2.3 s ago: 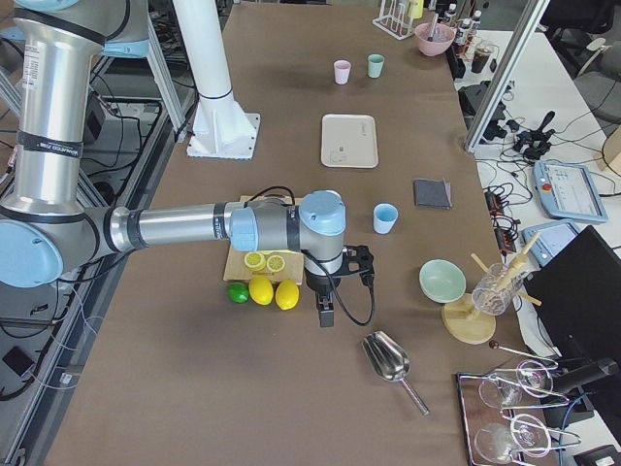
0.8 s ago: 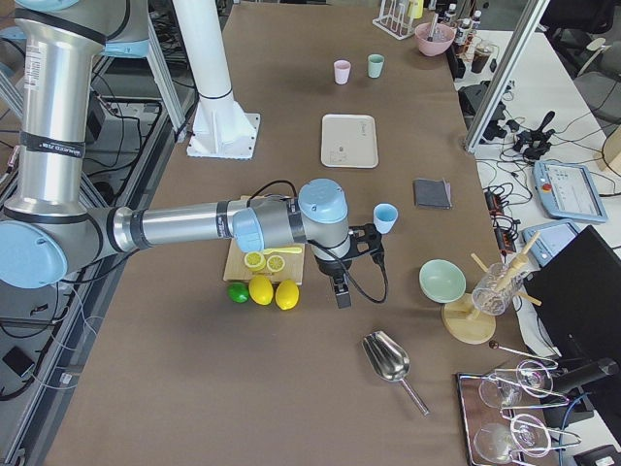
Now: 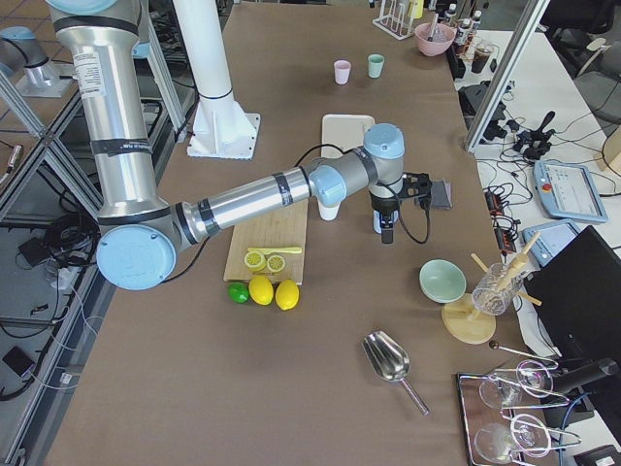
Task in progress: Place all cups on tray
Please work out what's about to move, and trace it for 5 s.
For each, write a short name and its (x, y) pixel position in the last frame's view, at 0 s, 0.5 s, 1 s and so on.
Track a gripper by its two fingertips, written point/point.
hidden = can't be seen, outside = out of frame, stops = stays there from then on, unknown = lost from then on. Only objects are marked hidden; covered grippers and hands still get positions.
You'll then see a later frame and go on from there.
green cup: (376, 66) (376, 66) (376, 66) (376, 66) (378, 67) (375, 84) (367, 107) (359, 117) stops
robot's left gripper: outside/(371, 5) (382, 27)/(378, 35) (380, 47)/(376, 55) (376, 57)/(375, 59) (379, 58)/(379, 58) (376, 79)/(376, 79) (367, 99)/(367, 100) (359, 109)/(359, 110) (366, 91)/(366, 97) (367, 77)/(366, 86) (368, 76)/(366, 85)

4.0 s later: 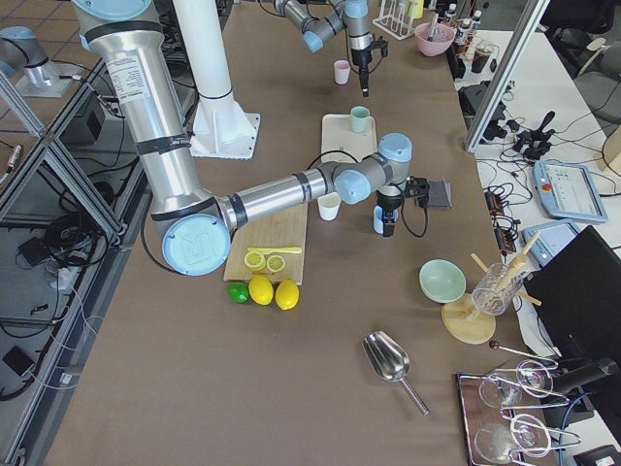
blue cup: (384, 218) (384, 217) (384, 215) (384, 213) (385, 174) (379, 157) (370, 153) (361, 149) hidden hidden hidden
robot's left gripper: (366, 92)/(365, 98) (367, 77)/(366, 86) (368, 76)/(366, 85) (372, 69)/(370, 78) (366, 50)/(362, 59) (358, 48)/(354, 57) (356, 48)/(350, 57) (354, 52)/(348, 61) (348, 60)/(342, 68) (343, 67)/(342, 68) (346, 69)/(346, 70)
robot's right gripper: (385, 214)/(386, 235) (387, 216)/(388, 235) (384, 223)/(384, 233) (386, 207)/(386, 208) (387, 170)/(386, 171) (365, 150)/(365, 150) (355, 147)/(355, 147) (362, 135)/(357, 144) (373, 118)/(365, 136) (373, 134)/(368, 154) (362, 165)/(360, 186)

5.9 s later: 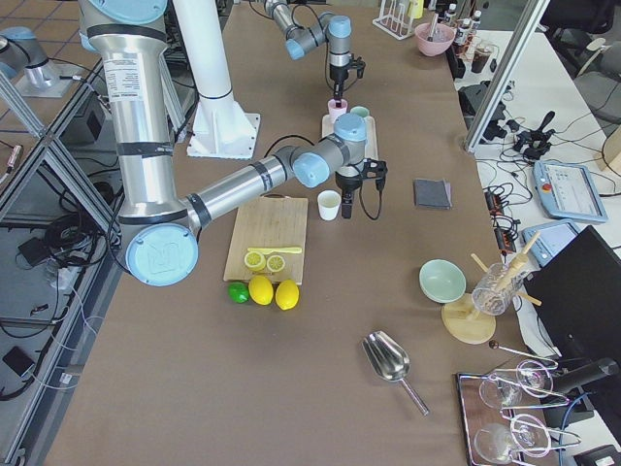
cream white cup: (329, 205) (329, 205) (329, 205) (329, 205) (334, 176) (336, 154) (336, 147) stops
robot's left gripper: (338, 106)/(338, 107) (344, 101)/(342, 107) (355, 83)/(352, 93) (357, 82)/(354, 91) (364, 71)/(360, 81) (374, 50)/(368, 59) (377, 44)/(371, 53) (378, 40)/(372, 50) (379, 30)/(373, 40) (375, 0)/(370, 9) outside
robot's right gripper: (350, 195)/(348, 217) (345, 196)/(343, 218) (332, 197)/(331, 218) (328, 204)/(326, 218) (333, 188)/(333, 189) (335, 157)/(335, 157) (333, 150)/(333, 151) (338, 139)/(336, 146) (356, 132)/(349, 150) (371, 152)/(368, 173) (382, 189)/(385, 212)

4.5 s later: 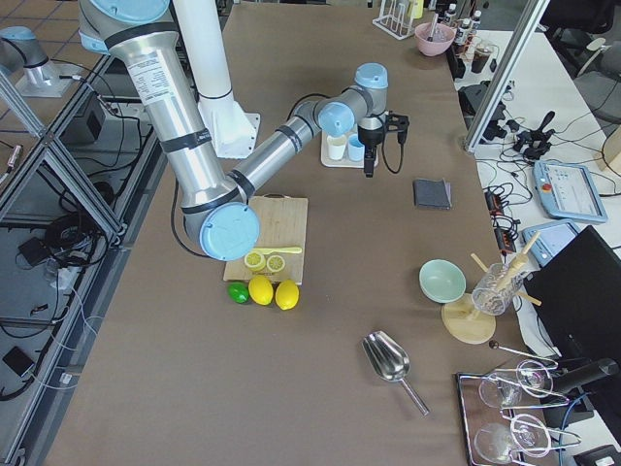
robot's left gripper: outside/(370, 8) outside outside outside outside outside outside outside outside outside outside
robot's right gripper: (372, 154)/(369, 174) (383, 191)/(386, 215) (364, 255)/(370, 286) (335, 303)/(338, 337) (329, 317)/(333, 352) stops

